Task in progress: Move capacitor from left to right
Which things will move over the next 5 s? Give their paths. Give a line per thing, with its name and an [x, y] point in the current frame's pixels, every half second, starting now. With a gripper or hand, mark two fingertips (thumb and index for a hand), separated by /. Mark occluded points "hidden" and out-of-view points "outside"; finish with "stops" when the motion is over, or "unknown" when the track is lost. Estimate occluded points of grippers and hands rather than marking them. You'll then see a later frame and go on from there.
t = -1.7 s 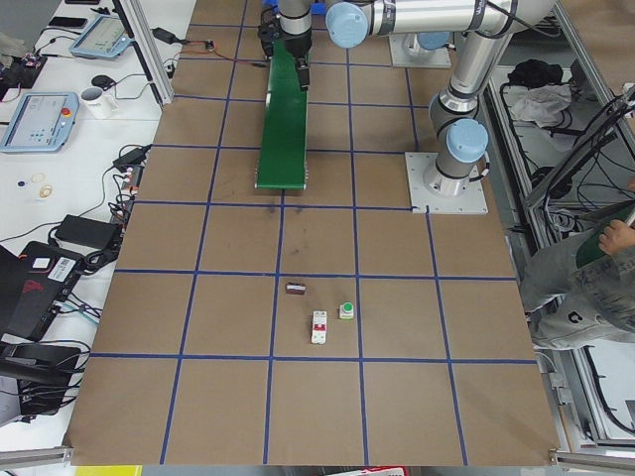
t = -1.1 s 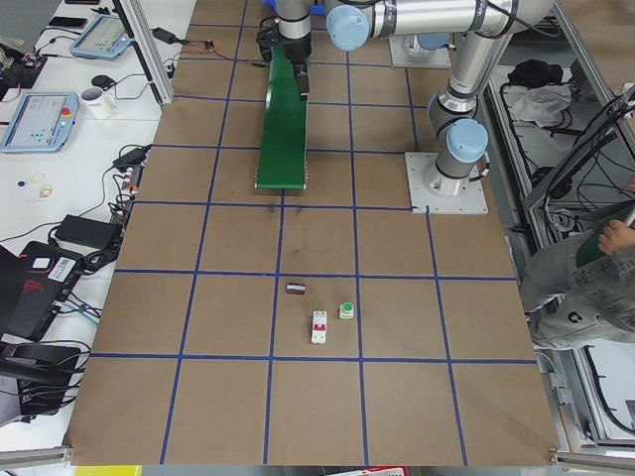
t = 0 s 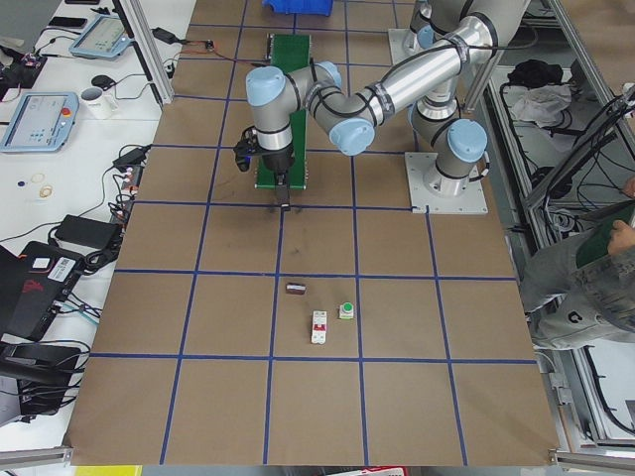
dark brown cylindrical capacitor: [296, 289] [296, 289] [296, 289] [296, 289] [296, 289] [296, 289] [296, 289] [296, 289] [295, 280] [294, 265] [288, 226]
robot's left gripper: [287, 210]/[286, 187] [293, 244]/[298, 222] [300, 272]/[306, 247] [295, 287]/[301, 262] [287, 291]/[292, 266] [293, 298]/[296, 276] [299, 296]/[301, 277] [302, 295]/[303, 283] [303, 294]/[304, 285] [302, 283]/[303, 275] [296, 216]/[295, 209]

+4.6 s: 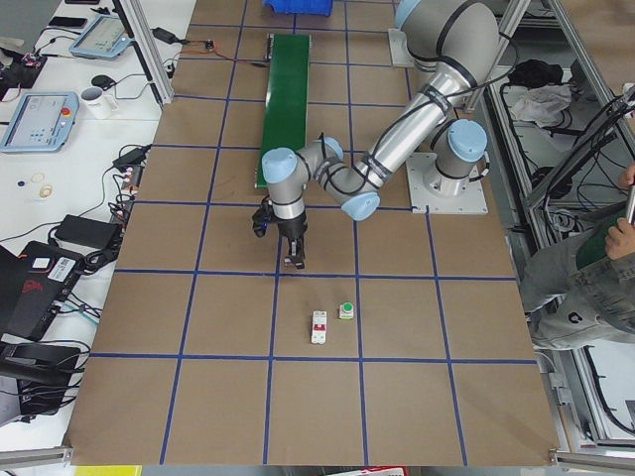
dark brown cylindrical capacitor: [294, 262] [287, 217] [280, 171] [279, 159] [280, 157] [281, 156] [281, 154] [282, 143] [282, 135] [283, 127] [284, 119]
person's left hand: [620, 219]/[608, 229] [616, 223]/[602, 230] [612, 227]/[595, 231] [612, 224]/[594, 227] [613, 218]/[595, 222] [612, 216]/[594, 220] [610, 218]/[594, 221] [608, 219]/[595, 225] [607, 227]/[595, 229] [607, 237]/[594, 233] [607, 247]/[593, 236]
person's right hand: [630, 183]/[621, 185] [622, 195]/[611, 195] [615, 206]/[602, 204] [608, 206]/[594, 205] [601, 202]/[588, 202] [591, 180]/[580, 180] [582, 153]/[573, 152] outside outside outside [589, 210]/[575, 213]
robot's left gripper: [302, 269]/[302, 261] [293, 207]/[292, 200] [285, 170]/[283, 163] [287, 157]/[285, 150] [288, 157]/[285, 151] [288, 161]/[286, 155] [297, 161]/[292, 148] [290, 139]/[283, 121] [276, 126]/[269, 108] [279, 123]/[268, 103] [280, 104]/[273, 85]
robot's right gripper: outside outside outside [287, 3]/outside [286, 11]/[288, 1] [288, 26]/[290, 16] [287, 30]/[289, 20] [289, 35]/[290, 25] [289, 44]/[289, 35] [289, 50]/[289, 41] [288, 52]/[288, 44]

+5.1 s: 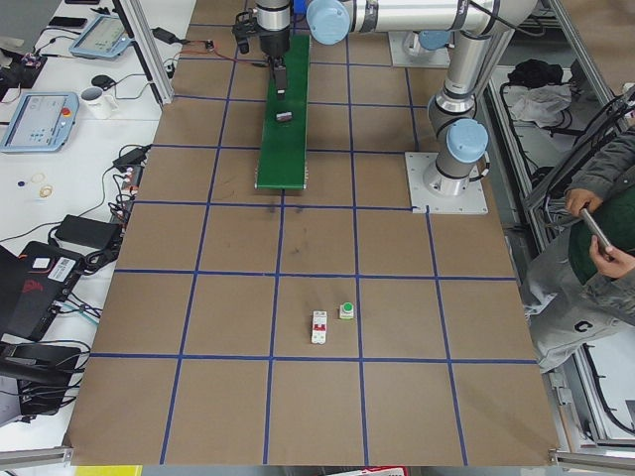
dark brown cylindrical capacitor: [284, 117] [285, 109] [286, 100] [286, 93] [286, 86] [287, 79] [288, 72] [289, 65] [289, 58] [290, 52] hidden
person's left hand: [607, 249]/[593, 237] [597, 219]/[587, 209] [587, 189]/[580, 181] [577, 126]/[567, 121] outside outside outside outside outside outside outside
person's right hand: [589, 210]/[575, 213] [599, 197]/[586, 196] [609, 183]/[596, 180] [593, 138]/[584, 137] outside outside outside outside outside outside outside
robot's left gripper: [281, 100]/[274, 81] [282, 94]/[277, 76] [284, 84]/[279, 64] [285, 80]/[281, 60] [288, 79]/[284, 59] [291, 79]/[287, 59] [300, 84]/[298, 65] stops

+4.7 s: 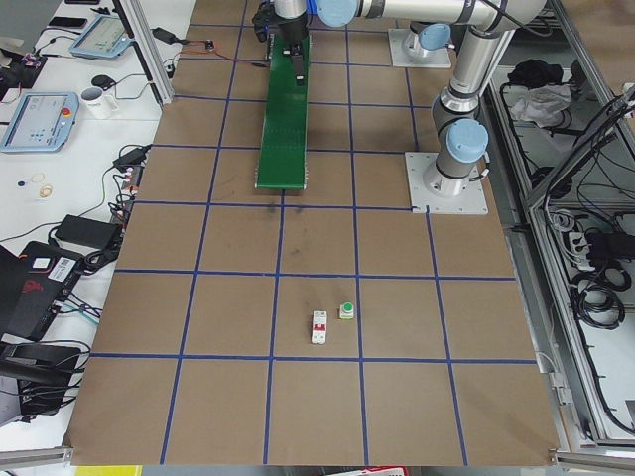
robot's right gripper: [295, 58]/[295, 54] [291, 40]/[290, 36] [291, 6]/[291, 1] outside outside outside outside outside outside outside outside

